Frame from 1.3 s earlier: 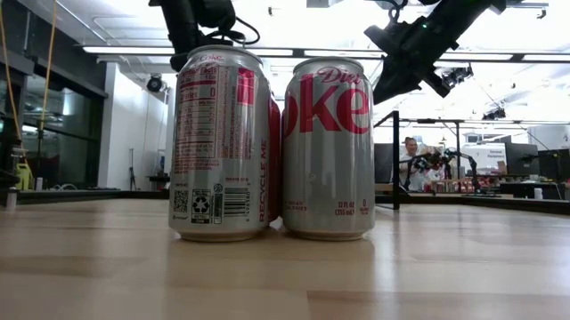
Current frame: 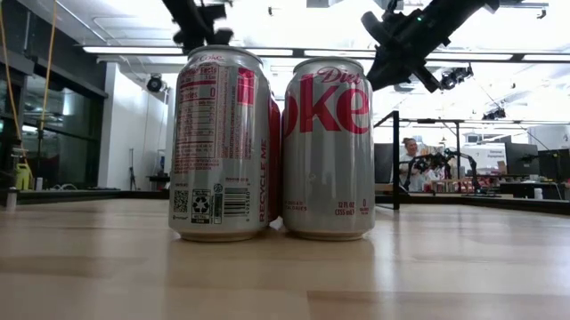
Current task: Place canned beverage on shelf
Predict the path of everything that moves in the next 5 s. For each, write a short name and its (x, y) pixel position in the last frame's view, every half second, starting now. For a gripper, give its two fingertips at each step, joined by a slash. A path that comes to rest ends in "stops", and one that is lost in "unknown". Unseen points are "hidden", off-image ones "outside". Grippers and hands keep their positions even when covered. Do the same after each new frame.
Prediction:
robot's left gripper: (211, 63)/(227, 67) (231, 107)/(232, 107) (224, 122)/(224, 122) (221, 124)/(221, 124) (222, 124)/(222, 124) (221, 106)/(221, 106) (222, 18)/(222, 18) outside outside stops
robot's right gripper: (360, 92)/(360, 92) (360, 92)/(360, 92) (360, 92)/(360, 92) (360, 92)/(360, 92) (360, 92)/(360, 92) (358, 90)/(358, 90) (328, 25)/(333, 36) (304, 12)/(318, 41) (278, 38)/(314, 80) (286, 98)/(337, 125) (285, 105)/(337, 129)

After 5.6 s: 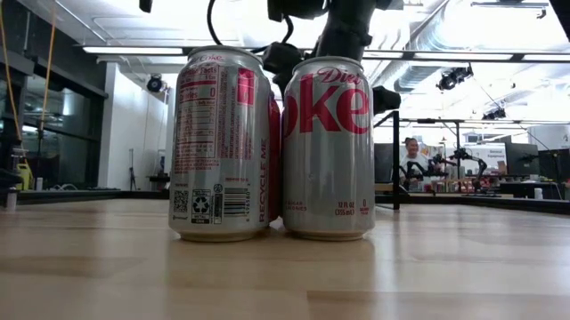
robot's left gripper: outside outside (229, 0)/outside (256, 4)/outside outside outside outside outside outside outside outside
robot's right gripper: (288, 141)/(336, 156) (301, 89)/(328, 107) (316, 54)/(331, 74) (324, 42)/(323, 56) (318, 107)/(315, 106) (317, 118)/(330, 127) (325, 134)/(342, 141) (320, 134)/(344, 144) (313, 104)/(336, 114) (318, 95)/(349, 101) (315, 112)/(356, 117)

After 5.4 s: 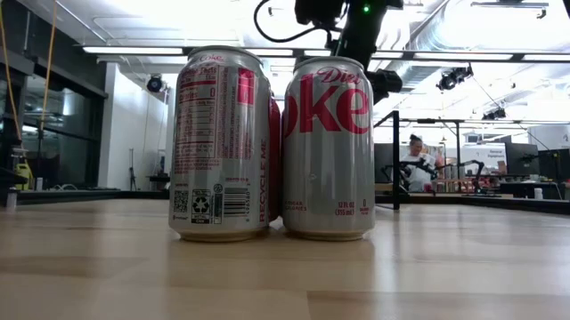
robot's right gripper: (313, 115)/(354, 121) (315, 127)/(353, 130) (312, 129)/(335, 131) (282, 123)/(295, 125) (286, 125)/(297, 130) (287, 126)/(298, 130) (289, 128)/(302, 131) (300, 121)/(313, 124) (326, 100)/(340, 107) (299, 107)/(334, 117) (278, 130)/(318, 135)

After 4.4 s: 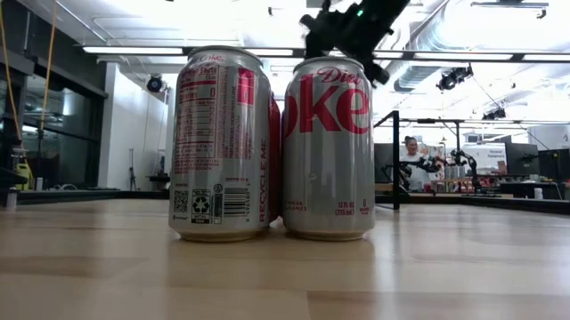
robot's right gripper: (298, 92)/(329, 108) (283, 128)/(323, 133) (280, 128)/(319, 134) (280, 131)/(316, 138) (283, 134)/(309, 138) (267, 132)/(287, 135) (258, 124)/(270, 131) (256, 129)/(266, 136) (256, 132)/(268, 139) (257, 136)/(271, 144) (285, 112)/(297, 120)

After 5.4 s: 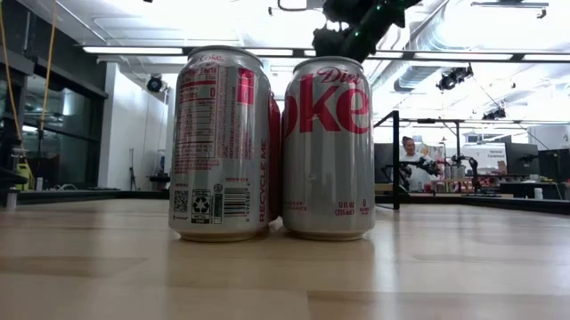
robot's right gripper: (305, 90)/(319, 107) (261, 81)/(292, 93) (240, 124)/(278, 134) (233, 133)/(271, 135) (240, 135)/(275, 140) (252, 146)/(275, 146) (248, 127)/(266, 133) (246, 126)/(263, 132) (239, 139)/(254, 144) (234, 145)/(253, 150) (234, 145)/(253, 149)

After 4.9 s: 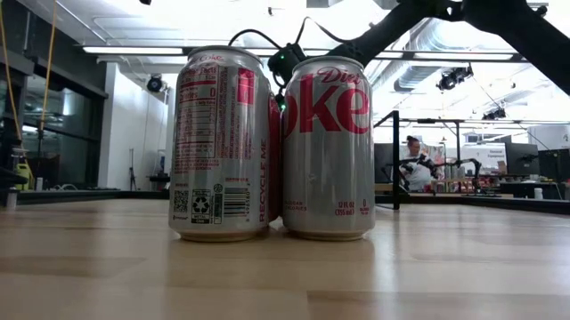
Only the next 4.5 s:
robot's right gripper: (233, 145)/(253, 149) (231, 141)/(251, 146) (239, 119)/(256, 120) (275, 94)/(279, 113) (287, 77)/(300, 103) (282, 97)/(295, 108) (275, 139)/(275, 139) (262, 144)/(262, 144) (259, 137)/(259, 137) (254, 132)/(254, 132)

